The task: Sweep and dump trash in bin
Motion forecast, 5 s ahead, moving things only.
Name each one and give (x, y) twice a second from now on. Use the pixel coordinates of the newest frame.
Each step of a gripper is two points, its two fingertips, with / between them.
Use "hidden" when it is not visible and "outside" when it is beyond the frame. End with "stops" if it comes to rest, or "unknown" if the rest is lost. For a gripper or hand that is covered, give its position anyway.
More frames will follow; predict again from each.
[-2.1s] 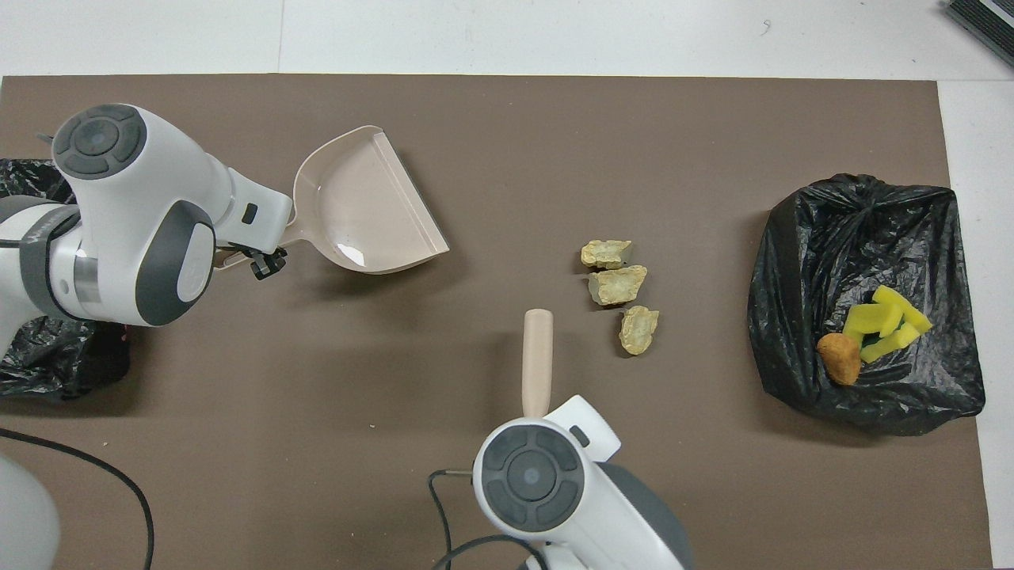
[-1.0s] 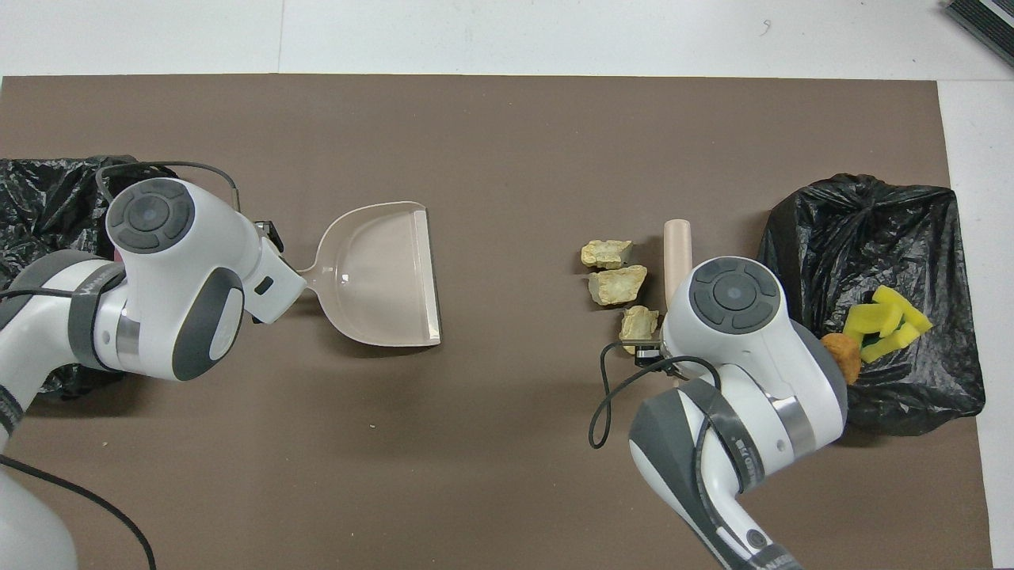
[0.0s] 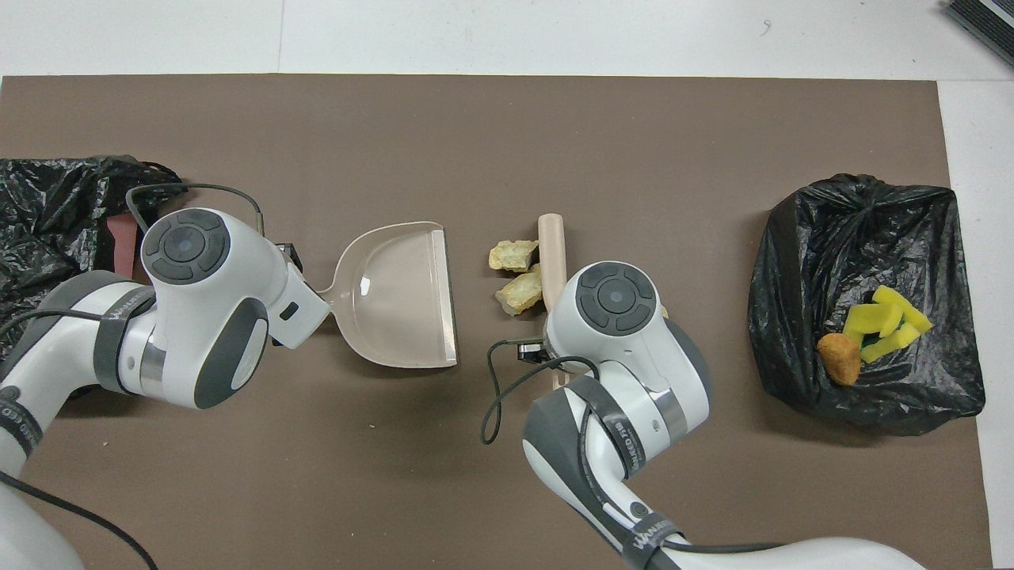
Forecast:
beige dustpan: (387, 295) (385, 296) (383, 298) (383, 298) (383, 298) (383, 298) (383, 298) (383, 298) (381, 297) (372, 294) (340, 285)
beige hand brush: (556, 302) (475, 310) (448, 291) (502, 302) (636, 324) (686, 346) (632, 359) (549, 358) (469, 353) (436, 341) (468, 374)
small pale bread chunk: (512, 255) (428, 263) (412, 257) (413, 258) (414, 258) (414, 258) (414, 258) (413, 258) (411, 257) (405, 249) (371, 238)
larger pale bread chunk: (521, 291) (427, 302) (403, 302) (402, 302) (402, 302) (402, 302) (402, 302) (402, 302) (398, 301) (377, 291) (343, 280)
bread chunk with striped crust: (648, 320) (651, 320) (651, 320) hidden hidden (648, 320) (599, 323) (521, 319) (445, 314) (412, 305) (384, 293)
robot's left gripper: (300, 311)/(299, 290) (298, 312)/(297, 292) (297, 313)/(297, 293) (297, 313)/(297, 293) (297, 313)/(296, 293) (297, 313)/(296, 292) (297, 312)/(296, 292) (296, 312)/(296, 292) (296, 312)/(295, 292) (290, 311)/(289, 291) (264, 304)/(263, 284)
robot's right gripper: (564, 357)/(548, 358) (480, 374)/(465, 373) (444, 355)/(429, 352) (501, 368)/(484, 367) (658, 383)/(640, 384) (725, 399)/(706, 401) (657, 415)/(639, 416) (567, 412)/(551, 413) (465, 415)/(449, 414) (418, 404)/(403, 399) (481, 437)/(464, 434)

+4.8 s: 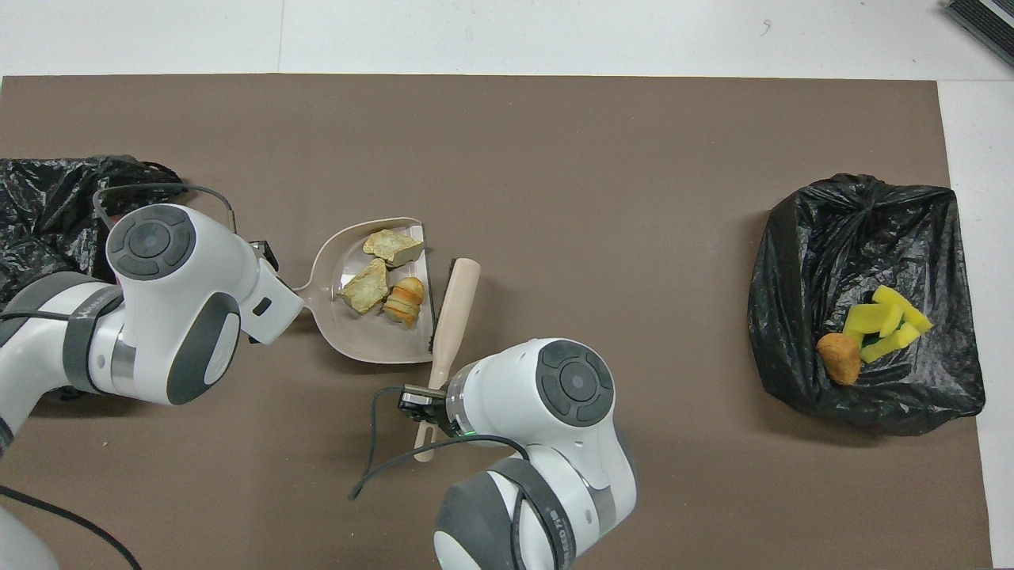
beige dustpan: (361, 291) (304, 274) (190, 262) (71, 261) (0, 269) hidden hidden hidden hidden (0, 238) (56, 202)
beige hand brush: (447, 352) (503, 412) (490, 466) stops
small pale bread chunk: (393, 245) (336, 227) (222, 207) (88, 205) (0, 211) hidden (10, 242) (12, 246) (13, 247) hidden (13, 247)
larger pale bread chunk: (364, 287) (307, 268) (196, 257) (66, 259) hidden hidden (43, 282) stops
bread chunk with striped crust: (404, 301) (350, 281) (245, 265) (120, 263) (3, 275) hidden (16, 302) stops
robot's left gripper: (277, 308)/(275, 288) (215, 295)/(213, 274) (89, 294)/(83, 272) outside outside outside outside outside outside outside outside
robot's right gripper: (439, 418)/(422, 413) (508, 476)/(490, 474) (501, 534)/(483, 534) (504, 530)/(484, 531) (513, 513)/(454, 515) (542, 435)/(481, 429) (630, 357)/(570, 357) (667, 332)/(606, 332) (738, 278)/(669, 275) (807, 257)/(728, 250) (920, 258)/(834, 239)

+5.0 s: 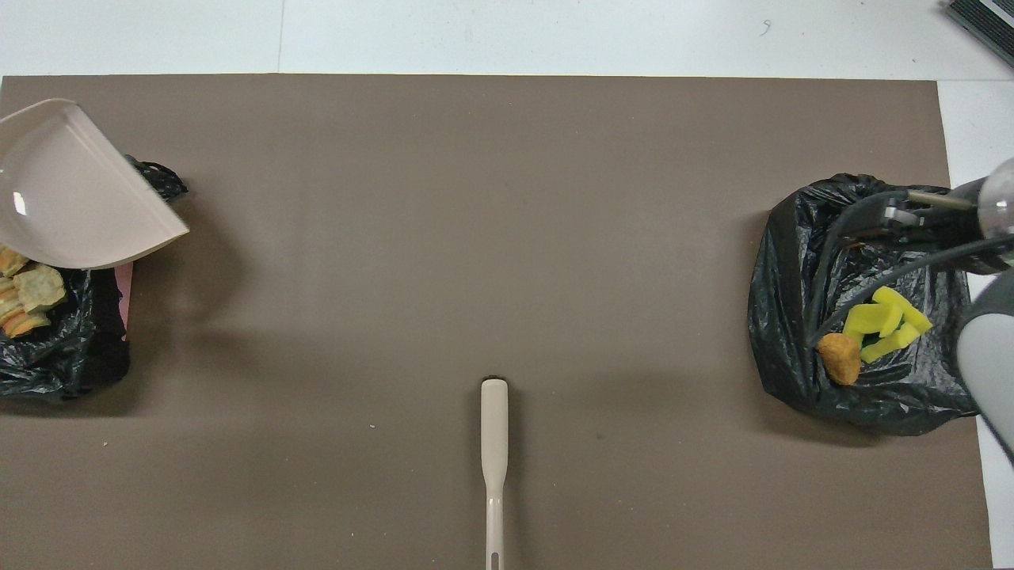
beige dustpan: (63, 198) (248, 190) (380, 204) (455, 216) (490, 222) stops
robot's left gripper: outside (207, 264)/(184, 254) (385, 276)/(364, 275) (477, 290)/(456, 292) (503, 287)/(480, 288) (485, 253)/(424, 260) (326, 230)/(254, 230) (148, 248)/(60, 242) (49, 265)/outside stops
robot's right gripper: (931, 259)/(844, 238) (996, 276)/(912, 252) (984, 274)/(900, 252) (997, 336)/(910, 312) (980, 331)/(892, 309) (982, 306)/(893, 285) (993, 303)/(902, 281) (993, 305)/(899, 286) (1005, 300)/(909, 287) stops

